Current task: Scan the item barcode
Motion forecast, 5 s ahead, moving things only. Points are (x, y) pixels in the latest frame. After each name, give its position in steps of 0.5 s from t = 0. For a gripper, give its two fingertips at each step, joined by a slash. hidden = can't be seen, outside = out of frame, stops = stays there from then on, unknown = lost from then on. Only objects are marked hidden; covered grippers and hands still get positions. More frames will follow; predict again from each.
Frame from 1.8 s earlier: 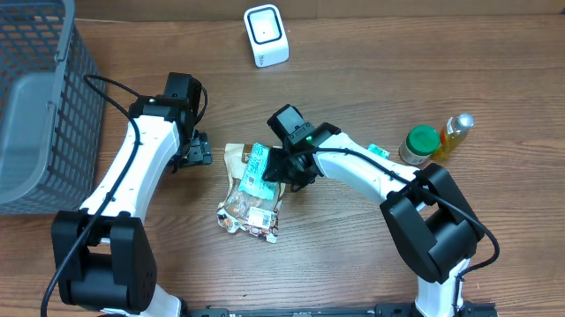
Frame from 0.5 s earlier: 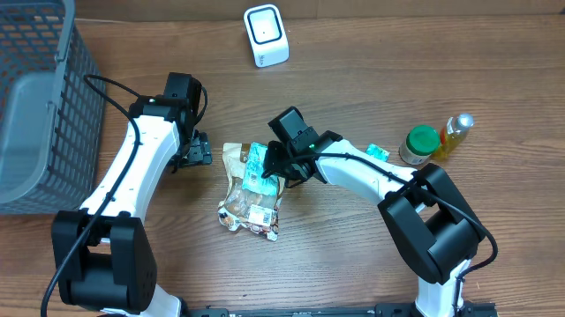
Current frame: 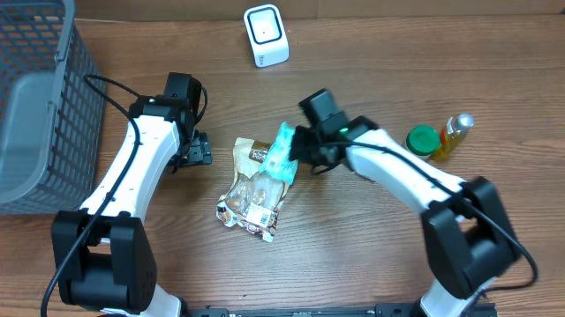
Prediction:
teal wipes packet: (281, 154) (302, 171) (305, 168) (307, 167) (307, 167) (309, 168) stops
robot's right gripper: (299, 152)/(299, 152) (316, 182)/(319, 183) (304, 193)/(307, 193) (277, 186)/(282, 187) (289, 186)/(294, 188) (293, 198)/(298, 200) (271, 207)/(276, 208) (248, 180)/(260, 182) (260, 162)/(284, 161) (281, 180)/(303, 181) (268, 207)/(269, 207)

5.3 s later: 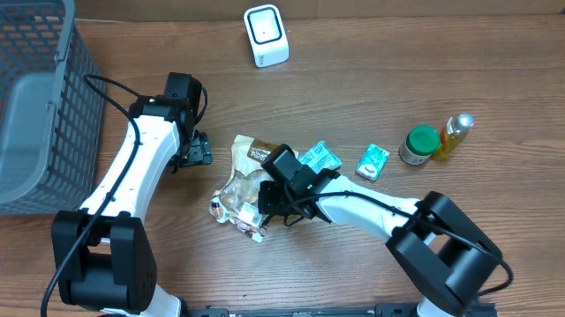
beige and clear snack pouch: (251, 187) (243, 182) stops
robot's left gripper: (150, 166)/(194, 159) (150, 166)/(194, 159) (150, 166)/(194, 159) (150, 166)/(194, 159) (148, 175)/(193, 170) (158, 157)/(202, 150) (258, 146)/(259, 146) (287, 157)/(287, 157) (295, 167)/(296, 167) stops
robot's right gripper: (263, 206)/(263, 206) (246, 195)/(246, 195) (258, 175)/(259, 175) (317, 142)/(331, 145) (331, 143)/(355, 148) (325, 143)/(362, 148) (324, 147)/(357, 149) (341, 146)/(367, 152) (333, 155)/(354, 159) (330, 163)/(349, 166) (319, 164)/(338, 166)

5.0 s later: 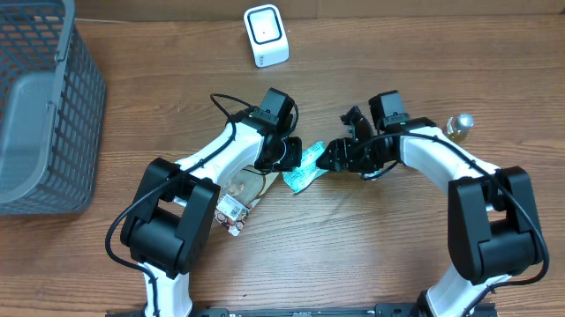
robot's left gripper: (293, 165)/(293, 165) (291, 164)/(291, 164) (290, 164)/(290, 164) (290, 164)/(291, 164) (289, 164)/(291, 163) (289, 161)/(294, 161) (276, 154)/(284, 153) (285, 165)/(291, 166) (287, 174)/(288, 174) (290, 176)/(290, 177) (292, 172)/(294, 172)
robot's right gripper: (319, 164)/(338, 166) (310, 163)/(327, 164) (318, 164)/(322, 164) (308, 160)/(326, 161) (320, 160)/(322, 160) stops

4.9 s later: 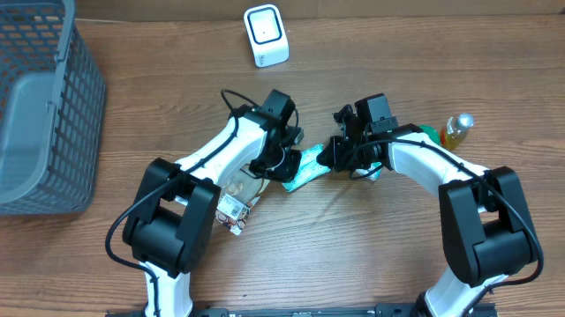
robot's left gripper: (289, 179)/(290, 179) (293, 172)/(293, 173) (297, 172)/(298, 172) (298, 183)/(298, 183) (302, 186)/(302, 186) (292, 170)/(294, 170) (275, 166)/(281, 166) (276, 172)/(277, 172) (271, 140)/(273, 140) (207, 138)/(210, 137) (164, 143)/(204, 132)

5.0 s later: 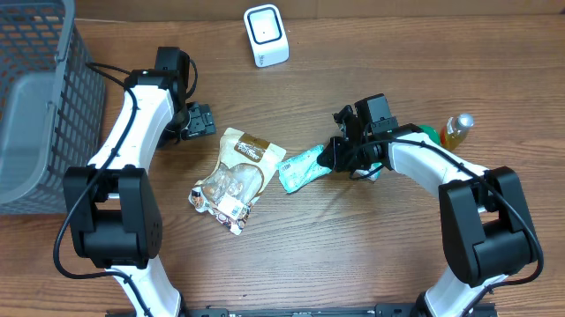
teal wipes packet: (305, 167) (310, 164) (318, 159) (326, 162) (329, 175) (329, 175) (329, 180) (329, 158) (329, 91) (320, 34) hidden
robot's right gripper: (320, 161)/(322, 161) (320, 161)/(320, 161) (338, 155)/(338, 156) (352, 150)/(352, 150) (357, 167)/(357, 167) (357, 167)/(357, 167) (358, 168)/(358, 168) (342, 176)/(342, 176) (353, 63)/(353, 63) (321, 31)/(321, 31) (284, 35)/(286, 34)

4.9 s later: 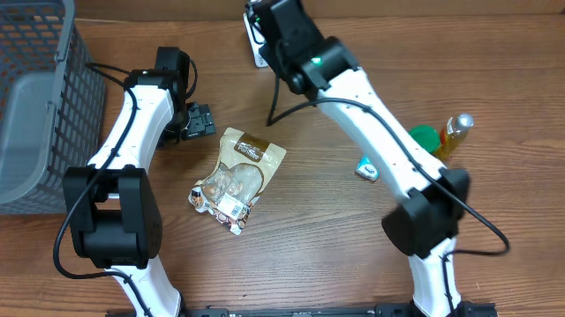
teal wipes packet: hidden hidden hidden (269, 26) (271, 36) (274, 46) (274, 42) (280, 83) (314, 143) (322, 156) (322, 156)
robot's right gripper: (288, 35)/(289, 34) (272, 26)/(272, 26) (272, 11)/(272, 11) (271, 21)/(272, 21) (265, 48)/(266, 47) (257, 53)/(257, 51) (259, 43)/(259, 43) (276, 52)/(276, 52) (328, 128)/(330, 127) (301, 153)/(311, 152) (295, 157)/(305, 158)

